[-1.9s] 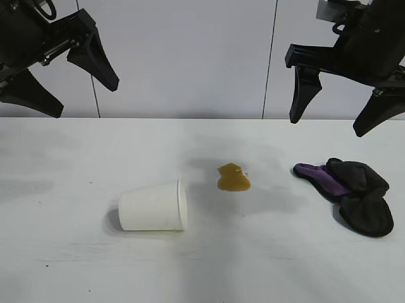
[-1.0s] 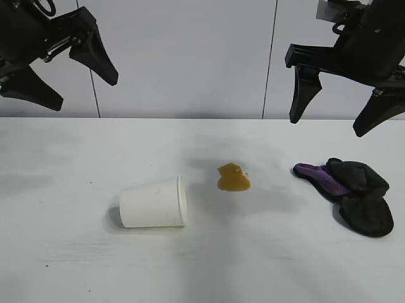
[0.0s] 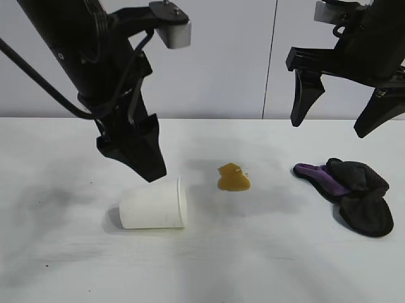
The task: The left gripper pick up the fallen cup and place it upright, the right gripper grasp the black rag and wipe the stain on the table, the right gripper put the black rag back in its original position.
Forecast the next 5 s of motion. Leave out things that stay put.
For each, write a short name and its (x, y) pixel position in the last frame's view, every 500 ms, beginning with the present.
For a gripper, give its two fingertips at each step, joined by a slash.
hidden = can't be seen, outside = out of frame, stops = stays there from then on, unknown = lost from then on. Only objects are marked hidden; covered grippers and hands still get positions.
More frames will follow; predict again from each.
white paper cup: (154, 204) (154, 204) (155, 205) (158, 203) (161, 201) (161, 150) (139, 94) (133, 123) (132, 140) (127, 165) (127, 170)
robot's left gripper: (150, 141)/(158, 172) (157, 177)/(165, 210) (158, 199)/(164, 234) (158, 209)/(164, 242) (162, 210)/(167, 233) (158, 164)/(167, 181) (139, 92)/(148, 103) (137, 123)/(140, 134) (137, 137)/(139, 151) (130, 162)/(132, 176) (130, 174)/(132, 188)

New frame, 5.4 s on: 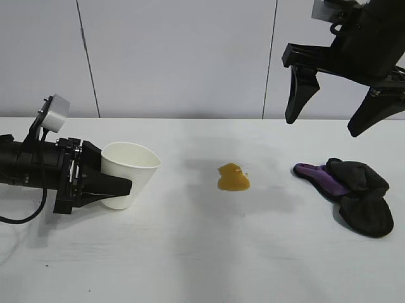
white paper cup: (127, 174) (117, 176) (105, 179) stops
robot's left gripper: (130, 173)/(132, 188) (130, 172)/(133, 190) (129, 171)/(133, 191) (126, 148)/(131, 166) (115, 114)/(123, 117) (69, 56)/(94, 42) (55, 64)/(91, 50) (91, 89)/(128, 73) (96, 90)/(133, 72) stops
robot's right gripper: (304, 123)/(344, 131) (305, 124)/(344, 132) (305, 126)/(345, 133) (306, 126)/(346, 134) (306, 127)/(346, 134) (306, 127)/(346, 134) (306, 127)/(345, 134) (303, 124)/(342, 131) (300, 119)/(338, 126) (338, 157)/(376, 158) (345, 177)/(378, 180)

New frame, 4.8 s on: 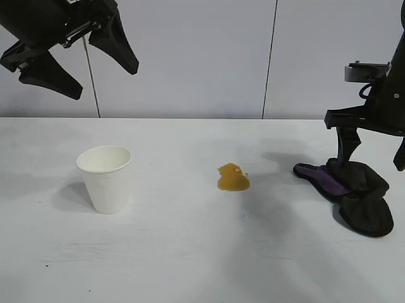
black and purple rag: (351, 194) (351, 196) (309, 184) (218, 168) (240, 174) (286, 167) (280, 171) (258, 177) (300, 172) (324, 169) (340, 170)
robot's right gripper: (356, 169)/(391, 170) (343, 193)/(353, 194) (291, 162)/(293, 162) (213, 148)/(215, 149) (221, 178)/(223, 178) (286, 169)/(288, 170) (254, 177)/(256, 178) (223, 186)/(225, 186) (313, 176)/(315, 176) (339, 167)/(342, 167) (337, 152)/(347, 153)

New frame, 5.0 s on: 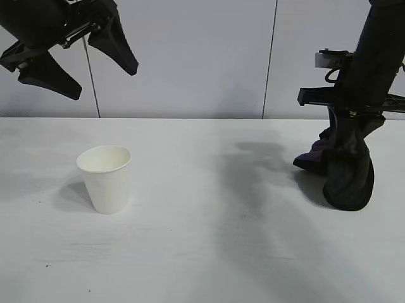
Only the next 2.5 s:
black and purple rag: (340, 169) (340, 183) stops
robot's right gripper: (338, 152)/(346, 152) (327, 152)/(360, 155) (313, 120)/(347, 127) (315, 86)/(350, 95) (319, 84)/(354, 93) (319, 84)/(354, 93)

